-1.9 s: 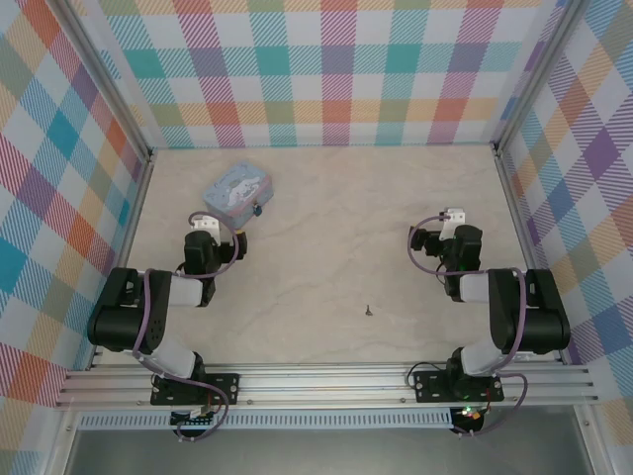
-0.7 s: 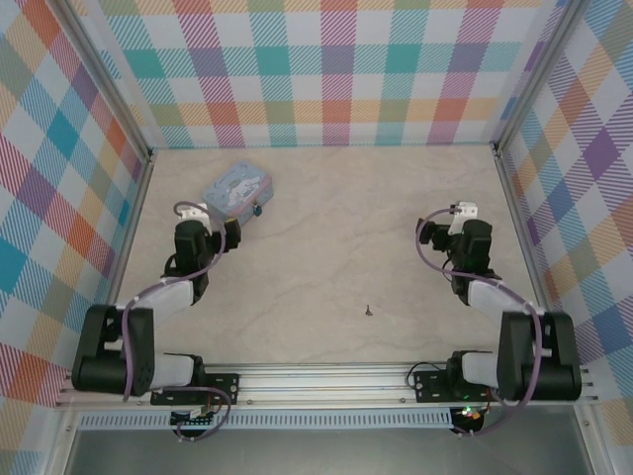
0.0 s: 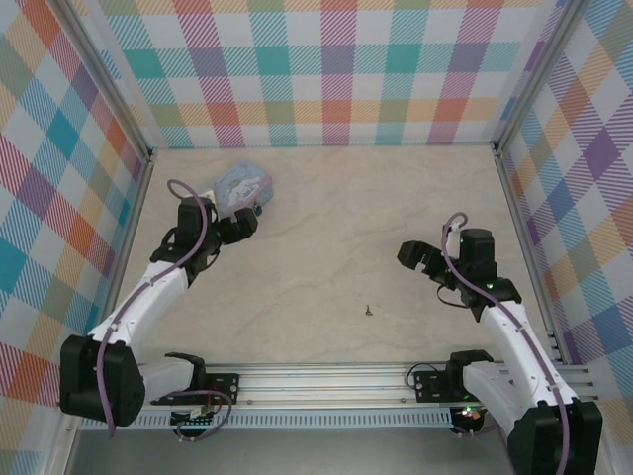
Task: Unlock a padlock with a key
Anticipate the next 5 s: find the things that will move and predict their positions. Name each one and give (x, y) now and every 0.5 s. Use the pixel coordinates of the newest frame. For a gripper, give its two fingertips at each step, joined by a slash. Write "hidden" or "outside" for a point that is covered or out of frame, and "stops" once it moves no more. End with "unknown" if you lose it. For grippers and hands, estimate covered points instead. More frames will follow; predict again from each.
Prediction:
light blue tin box: (238, 195) (238, 195) (238, 195) (243, 201) (262, 224) (285, 240) (305, 244) (311, 244) stops
small blue padlock: (257, 210) (257, 210) (257, 210) (259, 218) (267, 247) (283, 267) (303, 271) (311, 271) stops
robot's left gripper: (217, 223)/(249, 214) (233, 184)/(266, 179) (255, 179)/(285, 177) (259, 185)/(290, 186) (275, 219)/(307, 223) (297, 242)/(329, 247) (327, 244)/(358, 250) (309, 216)/(341, 219) (288, 228)/(320, 229) stops
robot's right gripper: (403, 249)/(431, 259) (391, 264)/(419, 277) (389, 265)/(418, 278) (389, 261)/(417, 275) (383, 266)/(412, 278) (376, 275)/(404, 284) (377, 295)/(394, 299) (365, 312)/(380, 312) (364, 307)/(375, 308) (370, 308)/(374, 308) (369, 308)/(370, 308)

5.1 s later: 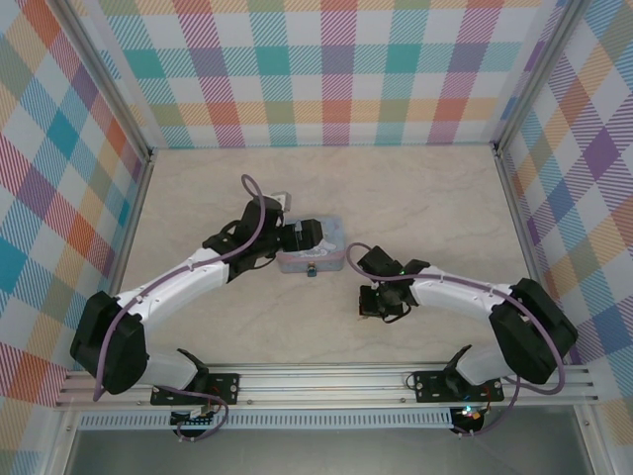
robot's left gripper: (285, 229)/(317, 227) (292, 245)/(309, 223) (305, 250)/(302, 230) (312, 246)/(309, 230) (312, 241)/(309, 230) (309, 244)/(306, 233) (307, 242)/(305, 232) (306, 238)/(305, 235) stops
robot's right gripper: (369, 307)/(369, 307) (361, 279)/(361, 279) (342, 231)/(342, 231) (315, 225)/(315, 225) (310, 226)/(310, 226) (308, 228)/(309, 228) (306, 232)/(306, 232) (307, 233)/(307, 233) (311, 235)/(311, 235) stops

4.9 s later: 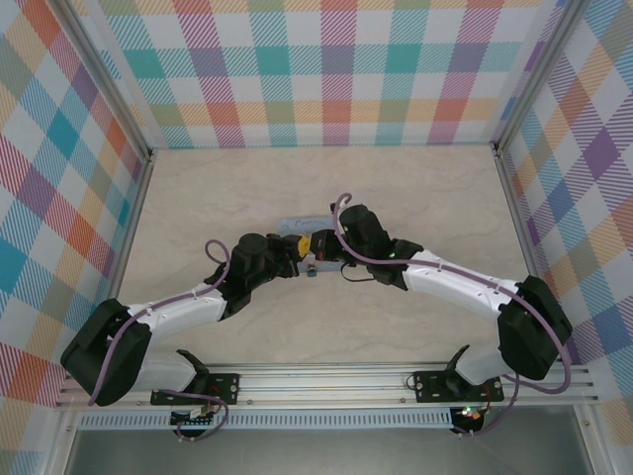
robot's left gripper: (307, 238)/(307, 237) (302, 226)/(302, 226) (316, 192)/(316, 192) (328, 190)/(328, 190) (328, 186)/(328, 186) (329, 187)/(329, 187) (327, 187)/(329, 187) (315, 188)/(323, 190) (327, 200)/(333, 205) (335, 207)/(335, 207) (335, 206)/(335, 206)
robot's right gripper: (313, 236)/(313, 236) (334, 234)/(345, 236) (338, 224)/(347, 222) (334, 207)/(338, 203) (327, 204)/(329, 202) (328, 199)/(329, 197) (328, 198)/(328, 198) (337, 219)/(337, 218) (333, 217)/(333, 217) (332, 214)/(333, 213) (333, 215)/(335, 210)

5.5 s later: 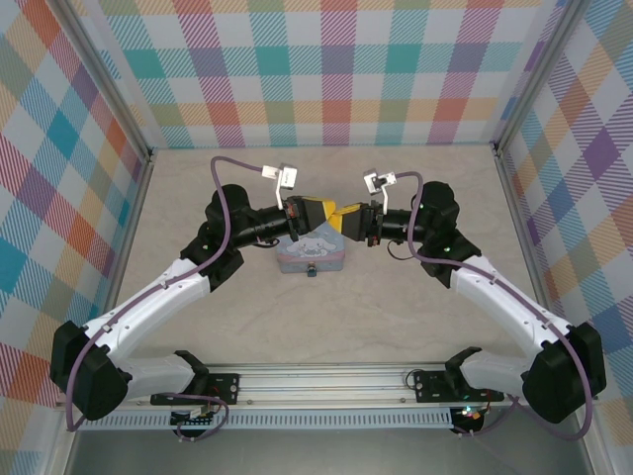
light blue tin box: (311, 244) (311, 244) (311, 244) (311, 244) (311, 244) (311, 244) (312, 235) (314, 231) stops
small blue padlock: (312, 271) (312, 271) (312, 271) (312, 271) (312, 271) (312, 271) (305, 260) (304, 255) (305, 253) (306, 252) hidden
small metal key: (332, 213) (332, 213) (332, 215) (334, 223) (334, 236) (328, 230) (335, 229) (344, 233) (352, 238) (357, 241) (360, 246)
robot's left gripper: (334, 203)/(334, 203) (333, 202)/(333, 202) (334, 201)/(334, 202) (308, 200)/(321, 204) (279, 257)/(300, 256) (290, 264)/(311, 262) (284, 249)/(305, 246) (284, 242)/(304, 245) (288, 262)/(307, 268) (292, 255)/(312, 262) (296, 250)/(313, 256)
robot's right gripper: (329, 214)/(331, 212) (330, 215)/(331, 214) (331, 214)/(331, 214) (336, 224)/(336, 224) (338, 242)/(338, 242) (332, 231)/(332, 231) (337, 231)/(337, 231) (350, 239)/(350, 239) (357, 240)/(357, 240) (364, 246)/(364, 246) (364, 246)/(364, 246)

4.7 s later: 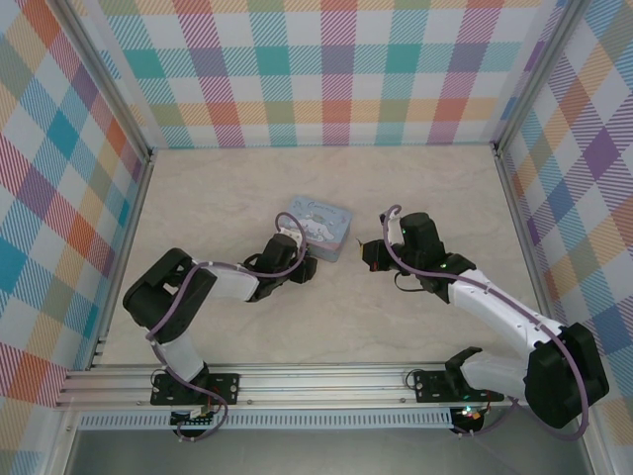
light blue tin box: (318, 229) (318, 229) (318, 229) (319, 229) (321, 230) (326, 234) stops
small metal key: (359, 242) (361, 248) (362, 253) (361, 260) (358, 268) (349, 277) (339, 272) (338, 265) (337, 262) stops
robot's left gripper: (294, 253)/(313, 259) (298, 249)/(312, 254) (304, 251)/(311, 253) (303, 252)/(310, 253) (311, 251)/(317, 251) (321, 253)/(327, 251) (328, 255)/(332, 252) stops
robot's right gripper: (364, 246)/(364, 246) (364, 246)/(365, 246) (365, 253)/(366, 253) (367, 265)/(368, 265) (363, 271)/(363, 271) (353, 280)/(353, 280) (344, 274)/(344, 274) (343, 268)/(344, 268) (343, 264)/(343, 264) stops

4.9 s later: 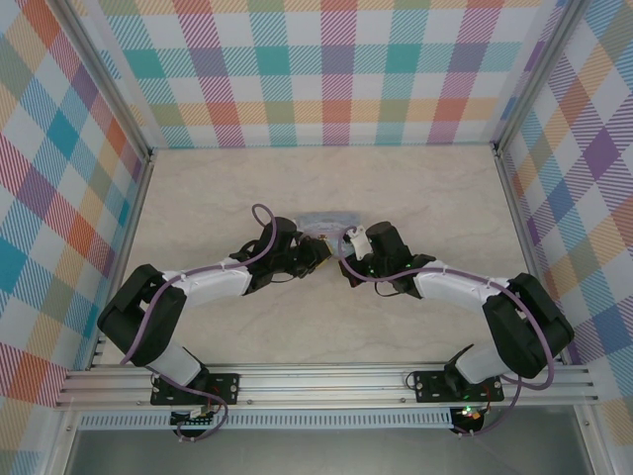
small metal key: (336, 259) (335, 258) (333, 256) (331, 255) (330, 255) (332, 257) (331, 256) (330, 255) (331, 258) (335, 269) (335, 281)
robot's left gripper: (329, 254)/(333, 251) (330, 253)/(333, 250) (328, 252)/(332, 249) (327, 253)/(330, 250) (326, 253)/(330, 249) (328, 254)/(331, 251) (328, 253)/(331, 250) (327, 249)/(331, 247) (328, 252)/(333, 249) (325, 265)/(335, 257) (307, 271)/(318, 259)
robot's right gripper: (342, 260)/(342, 260) (341, 258)/(341, 258) (338, 258)/(339, 257) (337, 257)/(337, 257) (335, 259)/(335, 259) (338, 258)/(338, 258) (336, 257)/(336, 257) (332, 251)/(332, 251) (334, 256)/(334, 256) (336, 270)/(336, 270) (335, 283)/(335, 283)

